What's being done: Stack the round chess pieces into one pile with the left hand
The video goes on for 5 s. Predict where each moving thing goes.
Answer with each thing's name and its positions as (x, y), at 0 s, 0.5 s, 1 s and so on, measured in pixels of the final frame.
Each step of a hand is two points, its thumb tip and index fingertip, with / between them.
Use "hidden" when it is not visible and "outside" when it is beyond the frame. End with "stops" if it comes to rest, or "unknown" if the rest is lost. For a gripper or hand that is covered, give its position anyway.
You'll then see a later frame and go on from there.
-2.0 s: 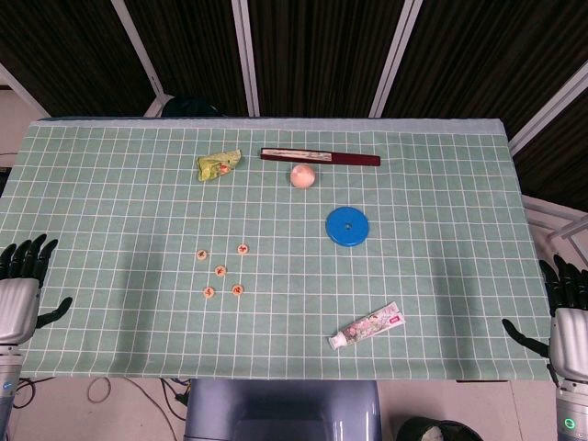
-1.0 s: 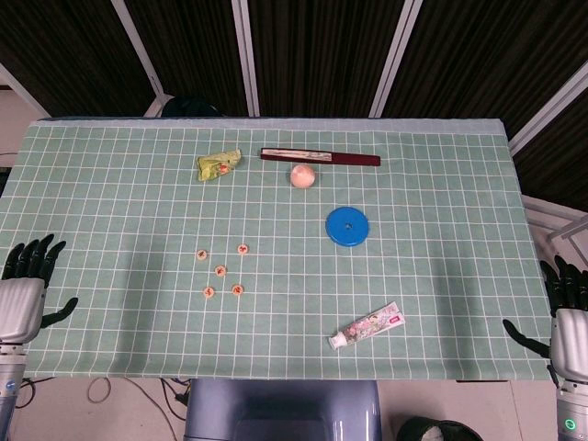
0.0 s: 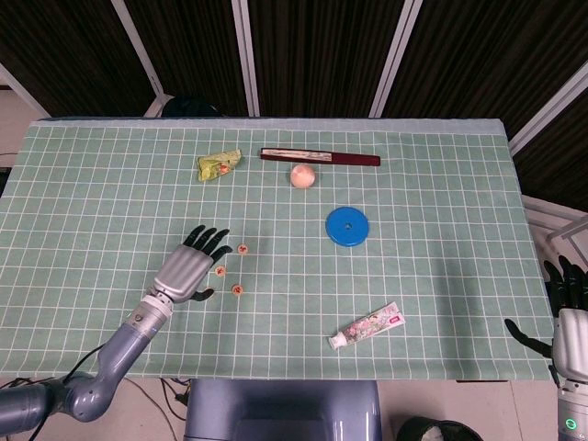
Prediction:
round wooden chess piece: (237, 289) (237, 289) (237, 289) (237, 289) (237, 289) (236, 289) (229, 282) (218, 273) (217, 271) stops
left robot hand: (213, 290)/(231, 249) (235, 298)/(250, 270) (236, 299)/(248, 280) (234, 298)/(245, 281) (234, 297)/(244, 282) (234, 296)/(243, 282) (226, 289)/(235, 274) (216, 281)/(224, 264) (215, 278)/(223, 261) (215, 277)/(224, 261) (219, 277)/(228, 262)

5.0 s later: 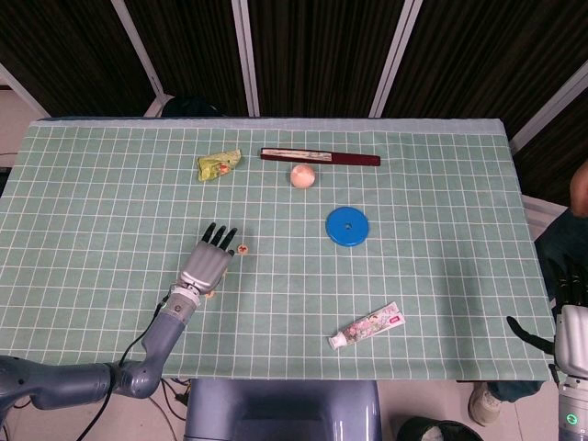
left robot hand: (219, 277)/(228, 262) (219, 277)/(229, 262) (219, 277)/(228, 262) (216, 276)/(225, 256) (223, 263)/(232, 237) (230, 256)/(240, 227) (237, 256)/(246, 233) (239, 256)/(247, 236) stops

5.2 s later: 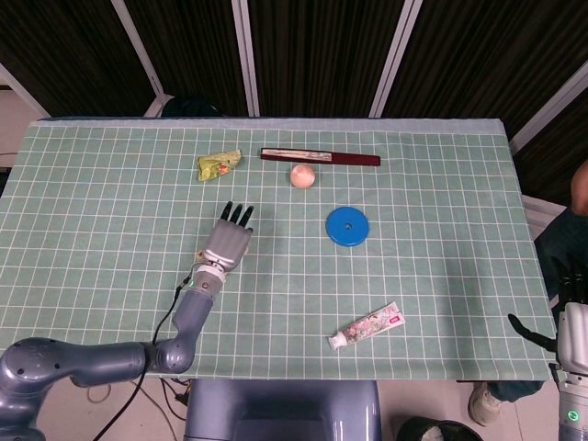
round wooden chess piece: (242, 249) (218, 256) (222, 266) stops
left robot hand: (239, 255)/(247, 240) (215, 264)/(223, 246) (219, 273)/(229, 255) (220, 276)/(230, 258) (218, 277)/(228, 259) (218, 277)/(228, 259) (206, 275)/(217, 253) (185, 285)/(196, 259) (185, 300)/(196, 276) (198, 300)/(208, 279) (203, 299)/(213, 280)

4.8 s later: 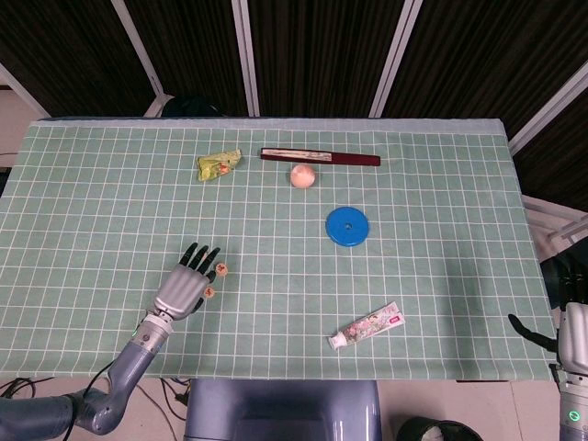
round wooden chess piece: (209, 292) (209, 292) (209, 292) (209, 292) (209, 292) (209, 292) (208, 291) (209, 284) (214, 269) (217, 266) (218, 267)
left robot hand: (202, 300)/(212, 280) (204, 299)/(214, 279) (204, 299)/(213, 281) (205, 299)/(214, 282) (205, 300)/(214, 283) (205, 300)/(214, 284) (205, 298)/(214, 283) (205, 291)/(214, 275) (212, 277)/(220, 260) stops

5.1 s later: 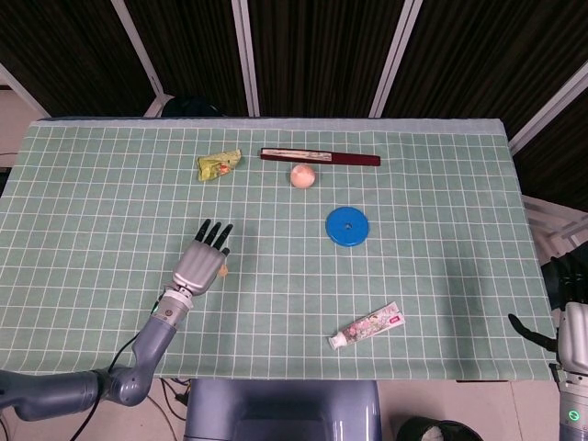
left robot hand: (215, 276)/(224, 258) (216, 276)/(225, 258) (218, 276)/(228, 258) (212, 273)/(223, 252) (191, 266)/(199, 240) (187, 262)/(195, 238) (198, 261)/(205, 241) (204, 263)/(210, 244) (202, 262)/(207, 246) (200, 261)/(206, 245) (213, 263)/(220, 246)

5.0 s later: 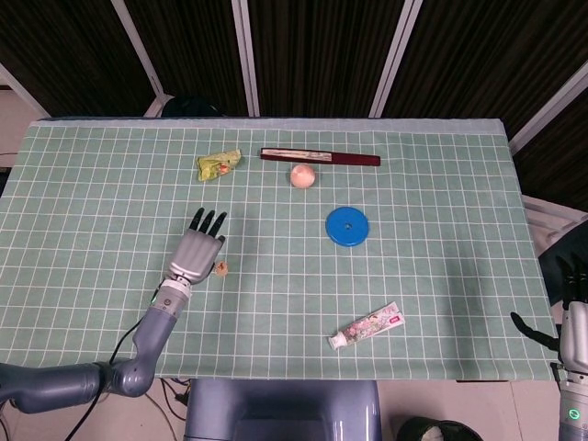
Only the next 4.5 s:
left robot hand: (213, 263)/(220, 246) (216, 267)/(226, 251) (219, 271)/(229, 255) (219, 272)/(229, 256) (219, 273)/(230, 257) (219, 273)/(231, 257) (220, 273)/(233, 255) (220, 273)/(235, 254) (206, 262)/(221, 224) (127, 266)/(125, 215)
right robot hand: (512, 313)/(557, 256) (512, 313)/(558, 256) (512, 313)/(558, 256) (512, 313)/(559, 256) (512, 313)/(559, 256) (512, 313)/(559, 256) (513, 313)/(559, 256) (513, 313)/(559, 256) (508, 315)/(552, 257) (501, 318)/(537, 258)

